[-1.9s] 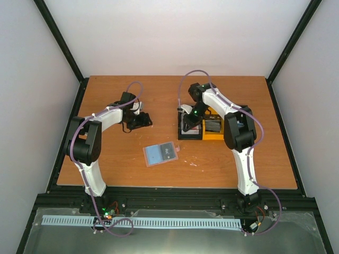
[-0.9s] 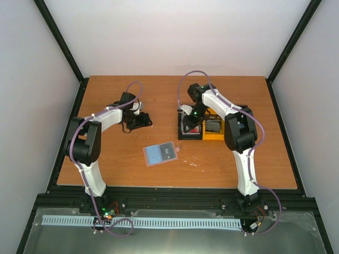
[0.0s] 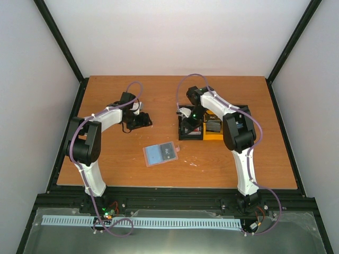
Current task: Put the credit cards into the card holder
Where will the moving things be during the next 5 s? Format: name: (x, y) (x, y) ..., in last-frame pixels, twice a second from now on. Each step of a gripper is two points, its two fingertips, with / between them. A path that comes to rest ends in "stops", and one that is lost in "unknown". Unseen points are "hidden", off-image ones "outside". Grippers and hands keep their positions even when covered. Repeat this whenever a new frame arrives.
white patterned credit card: (189, 125) (189, 125) (189, 121) (190, 113) (176, 121) (166, 130) (165, 131) (163, 136) (159, 142) (156, 149) (157, 153)
robot's left gripper: (141, 126)/(151, 124) (141, 126)/(151, 123) (140, 123)/(151, 120) (142, 117)/(154, 115) (149, 116)/(159, 112) (156, 133)/(159, 124) (166, 132)/(167, 129) (161, 126)/(161, 126) (149, 151)/(149, 151) (155, 149)/(155, 149) (157, 152)/(157, 152)
robot's right gripper: (184, 135)/(189, 132) (187, 131)/(188, 130) (189, 122)/(189, 122) (191, 113)/(191, 113) (175, 118)/(175, 118) (166, 127)/(166, 127) (167, 126)/(167, 127) (169, 127)/(171, 131) (171, 148)/(177, 148) (170, 149)/(177, 148) (173, 150)/(180, 149)

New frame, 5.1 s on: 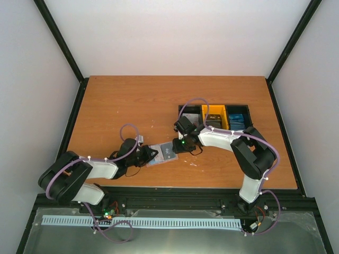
robot's left gripper: (158, 152)/(158, 152) (158, 152)/(158, 152) (159, 152)/(159, 152) (160, 152)/(160, 152) (159, 153)/(159, 153) (160, 152)/(160, 152) (158, 151)/(158, 151) (161, 152)/(161, 152) (161, 155)/(161, 154) (161, 156)/(167, 149) (159, 158)/(167, 149)
robot's right gripper: (173, 150)/(180, 149) (173, 150)/(180, 149) (173, 151)/(179, 150) (173, 151)/(179, 150) (172, 152)/(177, 152) (172, 153)/(176, 152) stops

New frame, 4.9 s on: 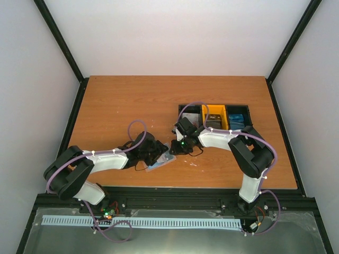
pink card holder with blue sleeves: (159, 157) (154, 161) (153, 162) (150, 164) (150, 163) (151, 161) (154, 160) (154, 159) (154, 159) (155, 157) (157, 155)
white patterned credit card: (160, 157) (155, 161) (153, 161) (151, 163) (151, 163) (152, 161) (154, 159) (154, 159) (156, 158) (159, 156) (162, 155)
robot's left gripper: (159, 158)/(167, 149) (155, 161)/(163, 154) (153, 162)/(160, 156) (150, 165)/(157, 159) (151, 163)/(158, 159) (152, 161)/(160, 156) (152, 160)/(161, 155) (149, 161)/(159, 155) (150, 160)/(156, 157) (155, 157)/(161, 154) (153, 154)/(161, 150)

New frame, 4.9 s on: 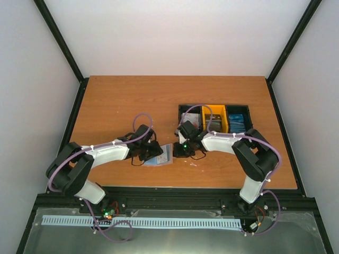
black credit card: (213, 118) (213, 118) (213, 118) (213, 118) (213, 118) (213, 118) (213, 118) (213, 118) (213, 118) (214, 119) (214, 127)
black and yellow three-bin card tray: (215, 122) (215, 122) (215, 122) (215, 122) (215, 122) (215, 122) (215, 122) (215, 122) (215, 122) (215, 123) (213, 132)
robot's left gripper: (155, 154)/(162, 151) (154, 154)/(161, 150) (157, 153)/(162, 150) (162, 152)/(166, 151) (155, 149)/(165, 145) (144, 133)/(157, 128) (141, 127)/(154, 124) (141, 117)/(155, 115) (149, 118)/(159, 117) (170, 132)/(175, 134) (175, 142)/(178, 143)
robot's right gripper: (173, 155)/(175, 155) (175, 146)/(179, 146) (173, 154)/(175, 154) (173, 155)/(174, 155) (179, 137)/(182, 137) (213, 109)/(223, 111) (237, 114)/(243, 119) (232, 112)/(238, 116) (234, 90)/(242, 92) (233, 106)/(241, 107) (234, 120)/(242, 122)

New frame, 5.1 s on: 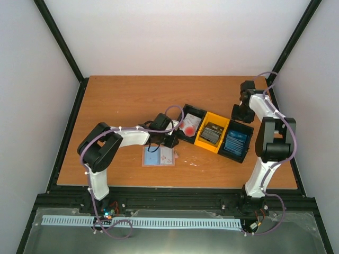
black credit card: (215, 128) (216, 126) (217, 124) (217, 124) (217, 124) (218, 124) (219, 124) (220, 123) stops
black and yellow three-bin card tray: (213, 133) (214, 130) (214, 128) (214, 128) (214, 128) (214, 128) (217, 127) (218, 126) stops
robot's left gripper: (175, 141)/(178, 143) (178, 132)/(182, 133) (177, 125)/(182, 126) (162, 124)/(168, 125) stops
robot's right gripper: (235, 120)/(243, 122) (228, 105)/(237, 107) (215, 119)/(223, 119) (214, 124)/(221, 124) (213, 125)/(220, 125) (215, 125)/(220, 125) (217, 124)/(221, 124) (223, 121)/(225, 120) (226, 119)/(228, 118) (225, 120)/(229, 120) (227, 122)/(227, 121)

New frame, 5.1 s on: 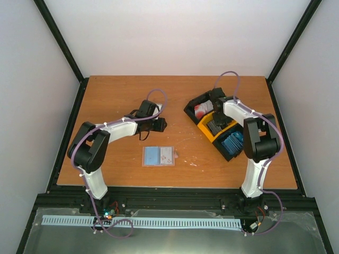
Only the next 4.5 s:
black credit card: (221, 122) (224, 111) (206, 108) (187, 122) (172, 130) (171, 129) (171, 135) (167, 151) (164, 152) (161, 154)
robot's left gripper: (159, 124)/(166, 125) (156, 120)/(167, 121) (155, 108)/(169, 113) (166, 123)/(169, 133) (168, 133)/(168, 134) (168, 133)/(168, 133) (153, 138)/(164, 135) (137, 156)/(145, 153) (139, 158)/(144, 157) (140, 159)/(142, 158)
robot's right gripper: (226, 121)/(226, 121) (229, 110)/(229, 110) (208, 111)/(208, 111) (188, 125)/(188, 125) (175, 131)/(175, 131) (175, 134)/(175, 134) (178, 137)/(178, 137) (169, 156)/(169, 156) (164, 157)/(164, 157) (163, 157)/(163, 157)

